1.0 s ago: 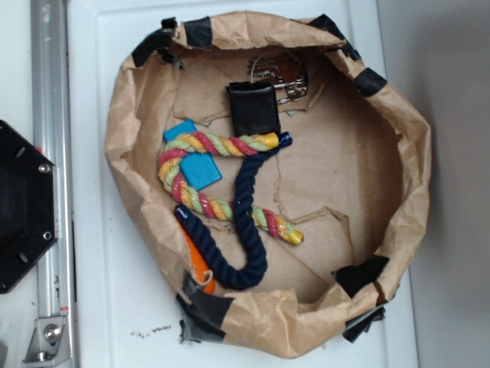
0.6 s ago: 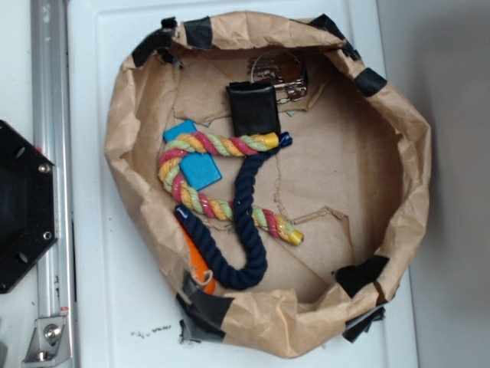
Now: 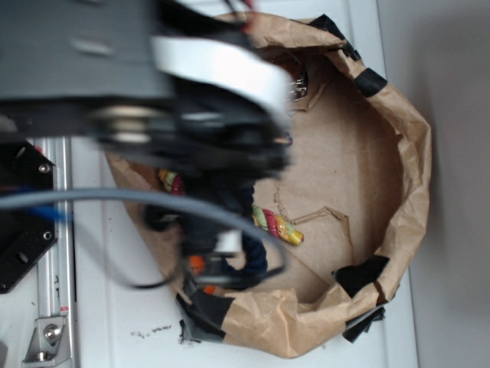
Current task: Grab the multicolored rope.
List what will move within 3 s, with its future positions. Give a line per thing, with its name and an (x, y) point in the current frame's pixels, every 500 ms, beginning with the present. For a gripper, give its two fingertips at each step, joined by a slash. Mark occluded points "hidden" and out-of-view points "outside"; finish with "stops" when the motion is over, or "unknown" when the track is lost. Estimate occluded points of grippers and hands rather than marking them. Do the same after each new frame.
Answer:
multicolored rope: (218, 182) (218, 182) (218, 182) hidden (218, 182) (238, 166) (259, 149)
navy blue rope: (238, 220) (238, 220) (238, 220) (238, 220) (238, 220) (227, 210) (217, 199)
orange toy carrot: (196, 260) (196, 260) (196, 260) (196, 260) (196, 260) (204, 247) (211, 234)
robot's right gripper: (231, 136)/(226, 235) (270, 185)/(260, 261) (276, 206)/(272, 278) (276, 192)/(282, 260) (262, 228)/(264, 275) (266, 193)/(272, 231) (306, 159)/(318, 214)

